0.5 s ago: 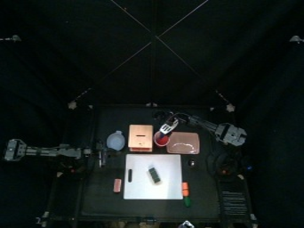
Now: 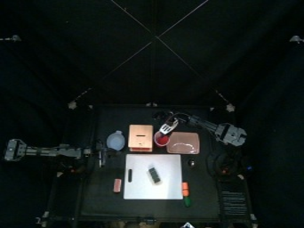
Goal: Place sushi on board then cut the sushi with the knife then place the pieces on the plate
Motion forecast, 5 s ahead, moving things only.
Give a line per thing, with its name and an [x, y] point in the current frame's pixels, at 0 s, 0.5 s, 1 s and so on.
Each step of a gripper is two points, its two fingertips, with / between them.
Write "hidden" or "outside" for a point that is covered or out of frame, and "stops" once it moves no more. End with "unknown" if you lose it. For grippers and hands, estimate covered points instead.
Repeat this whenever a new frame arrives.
red plastic knife: [163, 139] [164, 137] [165, 135] [165, 136] [161, 148] [159, 158] [164, 163] [169, 168] [173, 171] [173, 173] [171, 176]
left gripper: [121, 153]/[121, 154] [121, 153]/[121, 154] [121, 153]/[121, 154] [121, 153]/[121, 154] [121, 153]/[121, 155] [122, 155]/[122, 156] [127, 161]/[126, 162] [132, 166]/[131, 168] [139, 170]/[139, 172] [145, 171]/[145, 172] [150, 170]/[149, 172]
right gripper: [161, 135]/[163, 136] [163, 133]/[165, 135] [165, 132]/[167, 133] [166, 133]/[168, 134] [164, 146]/[165, 146] [163, 157]/[163, 156] [169, 163]/[169, 161] [175, 167]/[175, 166] [178, 170]/[178, 168] [178, 172]/[178, 171] [176, 175]/[176, 173]

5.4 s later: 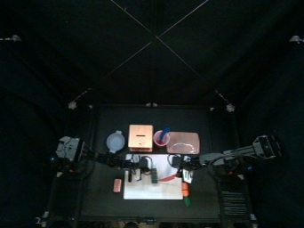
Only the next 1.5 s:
red plastic knife: [170, 178] [171, 178] [168, 171] [161, 165]
left gripper: [152, 171]/[151, 172] [150, 168]/[149, 170] [148, 166]/[148, 170] [148, 164]/[148, 170]
right gripper: [175, 177]/[175, 175] [177, 177]/[176, 175] [173, 170]/[173, 169] [168, 165]/[168, 164]

